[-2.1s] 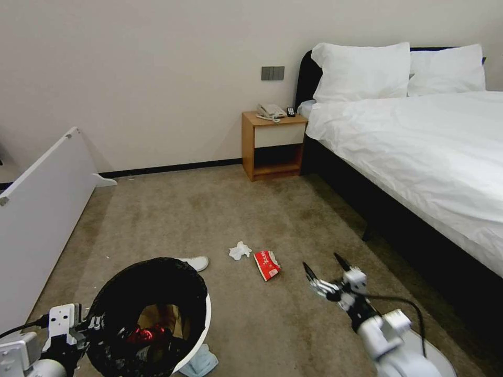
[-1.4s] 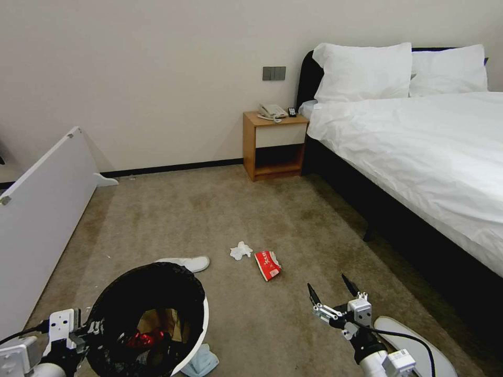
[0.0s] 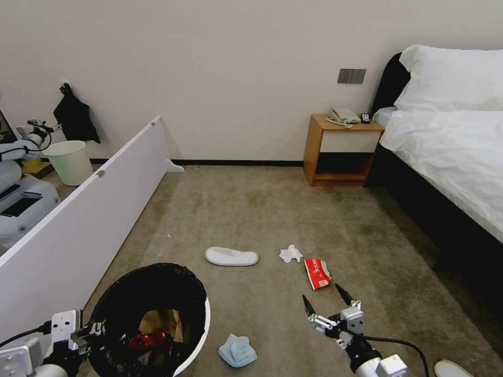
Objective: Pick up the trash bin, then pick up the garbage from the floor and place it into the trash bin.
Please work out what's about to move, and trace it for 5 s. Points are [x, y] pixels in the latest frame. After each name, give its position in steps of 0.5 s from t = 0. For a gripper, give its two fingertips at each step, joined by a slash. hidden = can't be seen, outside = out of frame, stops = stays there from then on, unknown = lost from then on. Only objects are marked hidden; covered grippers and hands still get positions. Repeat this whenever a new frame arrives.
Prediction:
robot's right gripper: [340, 287]/[307, 296] [293, 300]/[266, 318] [279, 316]/[256, 334] [265, 326]/[243, 344] [255, 331]/[232, 348] [256, 339]/[234, 355] [253, 344]/[240, 353] [250, 349]/[248, 350] [248, 346]/[248, 346] [247, 338]/[247, 339] [249, 333]/[249, 333]

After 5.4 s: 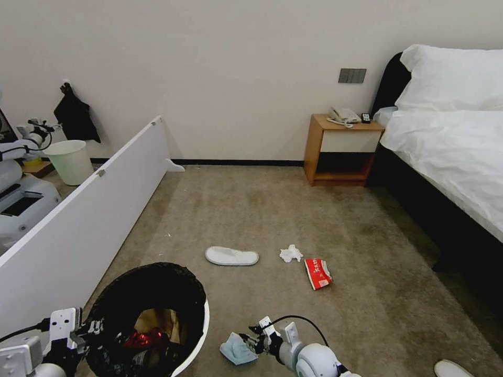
white trash bin with black liner: [148, 322] [148, 323] [147, 323] [147, 324] [146, 324] [145, 324] [146, 323] [147, 322] [152, 320] [162, 316] [171, 314]
light blue cloth: [239, 349] [239, 349] [239, 349] [239, 349] [238, 349] [237, 349] [237, 348] [237, 342] [239, 319] [248, 271] [254, 230]
robot's left gripper: [101, 314]/[103, 314] [101, 314]/[103, 314] [101, 314]/[102, 314] [100, 315]/[101, 315] [99, 316]/[100, 316] [98, 316]/[100, 315] [99, 315]/[100, 315] [99, 315]/[101, 314] [106, 314]/[107, 314] [115, 305]/[116, 304] [128, 297]/[130, 297]
robot's right gripper: [251, 330]/[242, 337] [257, 328]/[235, 343] [255, 331]/[233, 347] [259, 334]/[237, 349] [252, 331]/[231, 347] [249, 336]/[228, 351] [245, 343]/[236, 350] [240, 348]/[240, 348] [240, 325]/[240, 325] [247, 276]/[247, 276] [265, 228]/[265, 228]

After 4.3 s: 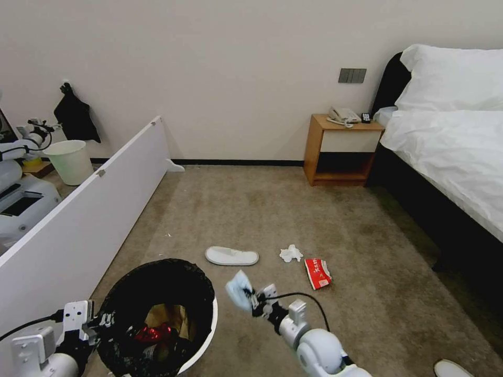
white trash bin with black liner: [157, 318] [169, 313] [174, 317] [173, 316] [171, 315] [170, 315] [171, 318] [171, 320] stops
light blue cloth: [241, 291] [259, 241] [246, 212] [209, 239] [166, 280] [152, 299] [158, 303] [180, 344] [179, 337] stops
robot's left gripper: [112, 309]/[113, 309] [127, 296]/[129, 296] [134, 299]/[135, 299] [133, 300]/[134, 300] [128, 299]/[129, 299] [128, 298]/[129, 298] [130, 302]/[131, 302] [130, 305]/[131, 305] [129, 305]/[131, 304] [128, 306]/[129, 305] [125, 309]/[127, 309]
robot's right gripper: [242, 296]/[241, 296] [262, 239]/[262, 239] [253, 206]/[252, 206] [199, 203]/[199, 203] [153, 282]/[153, 282] [156, 296]/[156, 296] [170, 291]/[163, 301] [180, 283]/[159, 313] [186, 279]/[160, 315] [237, 240]/[211, 263] [327, 254]/[297, 265]

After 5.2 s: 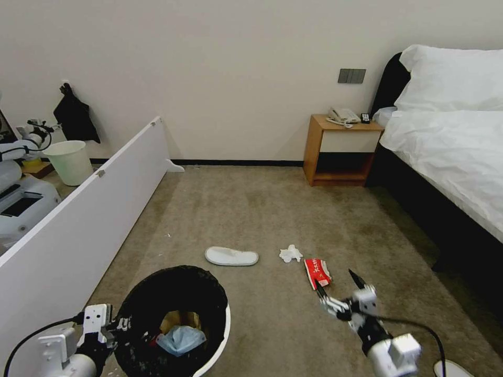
white slipper: [473, 376] [452, 369] [431, 361] [405, 346] [387, 334] [374, 327] [367, 323] [365, 322] [365, 322] [365, 325] [370, 335]
robot's right gripper: [351, 274]/[317, 282] [362, 281]/[325, 287] [367, 286]/[329, 288] [374, 294]/[335, 293] [382, 305]/[343, 301] [382, 314]/[342, 310] [385, 317]/[345, 313] [394, 327]/[353, 322] [398, 336]/[357, 332] [395, 335]/[355, 332] [393, 335]/[353, 332]

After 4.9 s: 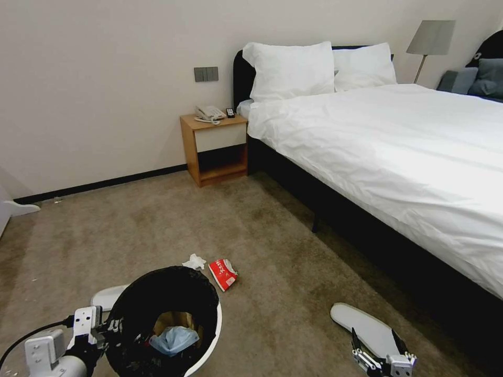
white slipper: [369, 333] [373, 341] stops
robot's left gripper: [121, 314]/[123, 314] [121, 314]/[123, 314] [121, 312]/[122, 312] [119, 312]/[120, 312] [115, 314]/[116, 314] stops
robot's right gripper: [393, 335]/[354, 332] [393, 335]/[353, 332] [405, 333]/[364, 332] [402, 337]/[366, 345] [395, 348]/[365, 362] [393, 344]/[366, 360] [380, 342]/[356, 358] [380, 342]/[356, 358] [380, 340]/[356, 355] [383, 338]/[359, 353] [388, 338]/[364, 352]

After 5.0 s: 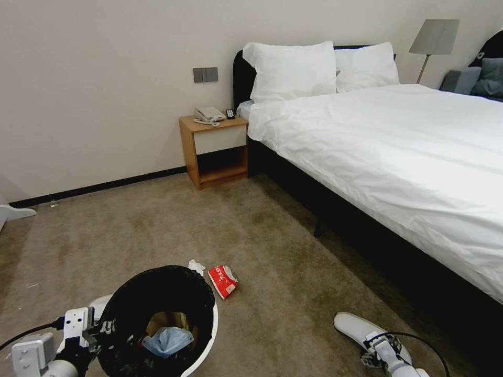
white trash bin with black liner: [158, 324] [158, 324] [159, 324] [159, 324] [158, 320] [155, 315] stops
light blue cloth: [167, 342] [168, 342] [169, 341] [170, 340] [169, 335] [166, 329] [164, 322] stops
white slipper: [374, 342] [374, 336] [374, 332] [375, 330] [330, 282] [273, 221] [216, 161] [186, 176] [162, 209] [138, 243] [137, 243]
robot's left gripper: [114, 315]/[115, 315] [114, 315]/[116, 315] [114, 315]/[116, 315] [115, 314]/[117, 314] [117, 308]/[119, 307] [113, 296]/[115, 296] stops
robot's right gripper: [388, 338]/[364, 352] [391, 336]/[370, 347] [383, 338]/[376, 342] [382, 336]/[382, 336] [390, 306]/[389, 306] [341, 217]/[340, 217] [247, 161]/[246, 161] [145, 180]/[144, 180] [145, 225]/[144, 226] [152, 247]/[151, 247] [151, 249]/[150, 249]

